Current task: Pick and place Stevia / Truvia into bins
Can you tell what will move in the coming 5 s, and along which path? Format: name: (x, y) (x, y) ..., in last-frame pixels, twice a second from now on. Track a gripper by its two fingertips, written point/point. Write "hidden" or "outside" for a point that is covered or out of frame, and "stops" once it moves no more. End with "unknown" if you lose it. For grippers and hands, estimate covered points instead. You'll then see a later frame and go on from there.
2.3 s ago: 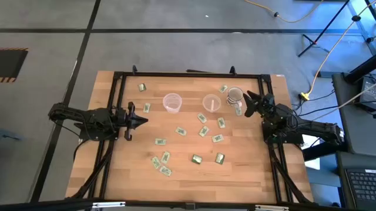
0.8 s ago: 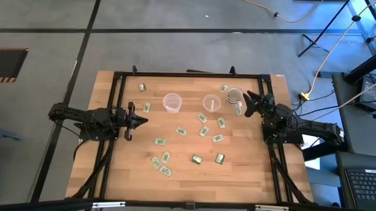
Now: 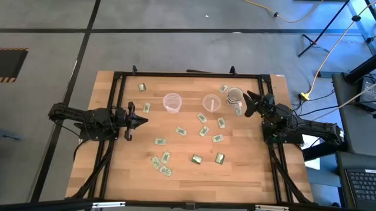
robot's left gripper: (148, 120)/(148, 120) (148, 120)/(148, 120) (148, 120)/(148, 120) (148, 120)/(148, 120) (148, 120)/(148, 120) (148, 120)/(148, 120) (148, 116)/(148, 116) (148, 109)/(149, 111) (148, 109)/(149, 111) (148, 109)/(149, 111) (150, 115)/(150, 117)
robot's right gripper: (243, 94)/(247, 91) (243, 94)/(247, 91) (244, 94)/(248, 91) (244, 93)/(248, 91) (244, 93)/(248, 91) (244, 93)/(248, 91) (244, 93)/(248, 91) (244, 93)/(248, 91) (243, 94)/(247, 91) (243, 94)/(246, 92) (239, 100)/(242, 95)

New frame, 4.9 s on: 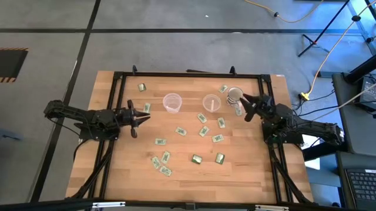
robot's right gripper: (239, 99)/(243, 95) (239, 103)/(241, 97) (230, 104)/(232, 97) (219, 123)/(220, 116) (219, 149)/(220, 142) (222, 156)/(223, 152) (223, 159)/(223, 154) stops

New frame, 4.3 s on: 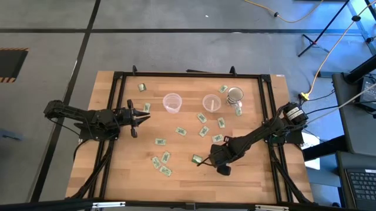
robot's right gripper: (224, 157)/(224, 157) (224, 157)/(224, 157) (223, 156)/(223, 156) (222, 156)/(222, 156) (204, 140)/(204, 140) (208, 108)/(208, 108) (214, 99)/(214, 99) (215, 103)/(215, 103) (214, 104)/(215, 102) (221, 107)/(224, 104) (238, 116)/(241, 113)

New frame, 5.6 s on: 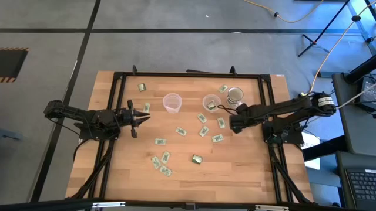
pale green sweetener packet: hidden hidden hidden hidden hidden hidden (205, 128) (190, 140) (182, 147) stops
robot's left gripper: (150, 115)/(151, 117) (150, 115)/(150, 117) (150, 115)/(151, 117) (150, 115)/(150, 117) (150, 115)/(150, 117) (151, 118)/(151, 120) (150, 130)/(150, 132) (159, 129)/(157, 135) (174, 135)/(172, 142) (180, 144)/(177, 150) (179, 147)/(177, 152)
robot's right gripper: (244, 121)/(248, 119) (242, 116)/(245, 115) (239, 115)/(242, 114) (239, 116)/(242, 115) (240, 116)/(241, 116) (240, 120)/(240, 120) (207, 133)/(207, 133) (193, 144)/(193, 143) (185, 150)/(185, 150) stops

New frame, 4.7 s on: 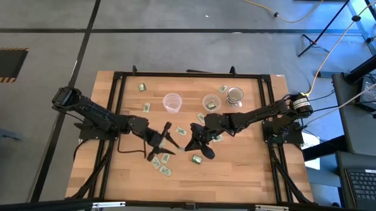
pale green sweetener packet: (181, 149) (181, 149) (181, 149) (180, 136) hidden hidden hidden hidden (173, 107) stops
robot's left gripper: (179, 148)/(175, 154) (180, 146)/(178, 150) (179, 148)/(179, 148) (179, 141)/(179, 141) (174, 110)/(174, 110) (172, 103)/(172, 103) (169, 98)/(169, 100) (154, 97)/(155, 99) (148, 103)/(149, 105) (148, 106)/(149, 108) (149, 107)/(149, 107)
robot's right gripper: (185, 151)/(185, 150) (185, 151)/(185, 150) (185, 151)/(185, 150) (190, 151)/(189, 146) (195, 136)/(196, 131) stops

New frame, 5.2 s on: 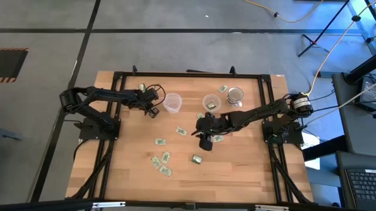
robot's left gripper: (149, 107)/(149, 107) (153, 100)/(153, 100) (169, 99)/(169, 99) (174, 102)/(174, 102) (173, 100)/(173, 101) (159, 87)/(160, 88) (145, 84)/(146, 85) (144, 86)/(145, 86) (141, 87)/(143, 87) stops

